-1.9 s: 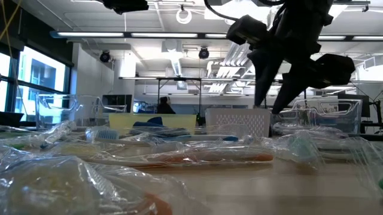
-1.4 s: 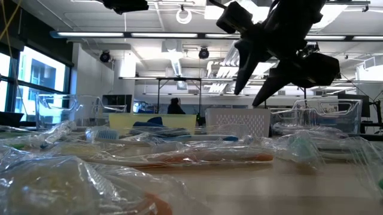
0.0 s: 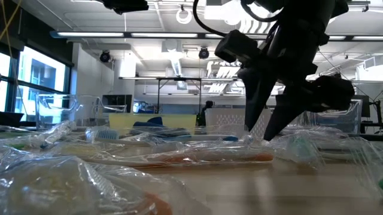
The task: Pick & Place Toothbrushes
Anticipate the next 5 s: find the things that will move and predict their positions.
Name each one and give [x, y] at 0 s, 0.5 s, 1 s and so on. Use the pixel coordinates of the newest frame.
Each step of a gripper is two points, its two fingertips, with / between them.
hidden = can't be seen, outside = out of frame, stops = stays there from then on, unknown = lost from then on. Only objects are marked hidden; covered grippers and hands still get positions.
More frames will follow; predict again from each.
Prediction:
green toothbrush in clear wrapper: [282, 146] [282, 146] [283, 146] [284, 147] [287, 148] [289, 141] [266, 98] [244, 55] [234, 29] [233, 12] [241, 3]
robot's left gripper: [148, 9]/[147, 5] [148, 9]/[147, 5] [148, 9]/[147, 5] [148, 9]/[147, 5] [148, 9]/[147, 5] [148, 10]/[147, 7] [147, 13]/[146, 9] [147, 13]/[146, 8] outside outside outside
robot's right gripper: [249, 125]/[265, 133] [267, 121]/[282, 128] [265, 128]/[280, 133] [265, 147]/[280, 152] [271, 150]/[278, 152] [272, 149]/[274, 149] [257, 98]/[258, 99] [236, 55]/[237, 56] outside outside outside

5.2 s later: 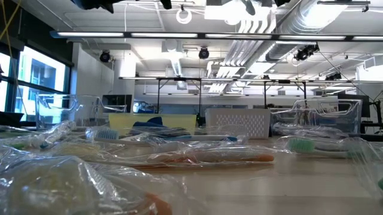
green toothbrush in clear wrapper: [247, 2] [247, 2] [243, 3] [245, 4] [239, 10] [230, 26] [222, 39] [214, 51] [213, 67] [221, 90] [229, 112]
robot's right gripper: outside outside outside outside outside [226, 19]/[226, 19] [213, 18]/[213, 19] [204, 38]/[204, 38] [217, 61]/[218, 61] [229, 94]/[230, 94] [231, 108]/[231, 107]

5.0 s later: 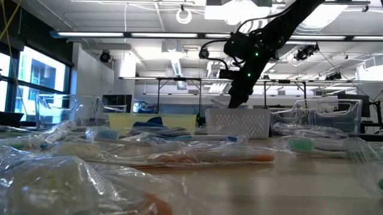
robot's right gripper: [231, 108]/[231, 107] [233, 111]/[234, 109] [227, 77]/[229, 76] [219, 29]/[220, 32] outside/[212, 2] outside outside outside outside stops

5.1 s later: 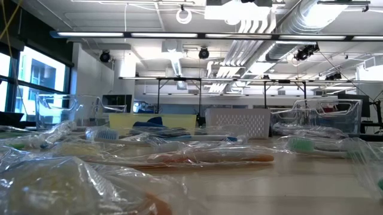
blue toothbrush in clear wrapper: [57, 134] [57, 134] [57, 134] [57, 134] [57, 134] [56, 134] [56, 133] [54, 130] [45, 131] [52, 122] [92, 77]
robot's left gripper: outside outside [58, 67]/[61, 54] [51, 92]/[58, 86] [49, 104]/[57, 101] [53, 115]/[63, 114] [59, 125]/[68, 125] [64, 134]/[74, 134] [70, 134]/[71, 134] [78, 122]/[78, 122] [112, 80]/[112, 80]

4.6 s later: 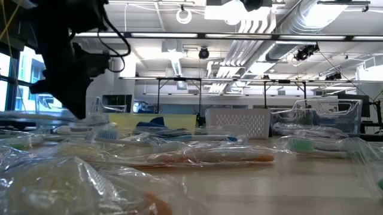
blue toothbrush in clear wrapper: [54, 119] [101, 66] [135, 36] [147, 50] [156, 81] [156, 100] [156, 109] [157, 115] hidden hidden hidden
robot's left gripper: [82, 116]/[83, 116] [123, 65]/[123, 65] [150, 8]/[150, 8] [155, 40]/[155, 40] [166, 75]/[166, 75] [167, 97]/[167, 97] [160, 104]/[160, 104] [166, 113]/[166, 113] [166, 113]/[168, 112] [174, 87]/[176, 85] [191, 33]/[191, 31]
robot's right gripper: outside outside outside outside outside outside [222, 5]/[224, 9] [222, 10]/[224, 13] [218, 1]/[219, 6] outside outside

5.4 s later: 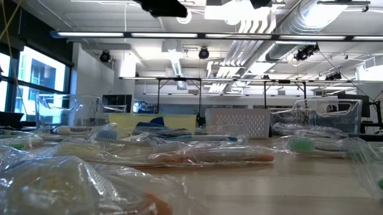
robot's left gripper: [185, 15]/[185, 12] [173, 2]/outside outside outside stops
robot's right gripper: outside outside outside outside outside outside outside [300, 24]/[298, 30] [308, 43]/[307, 49] [310, 44]/[308, 50] [319, 65]/[318, 69]

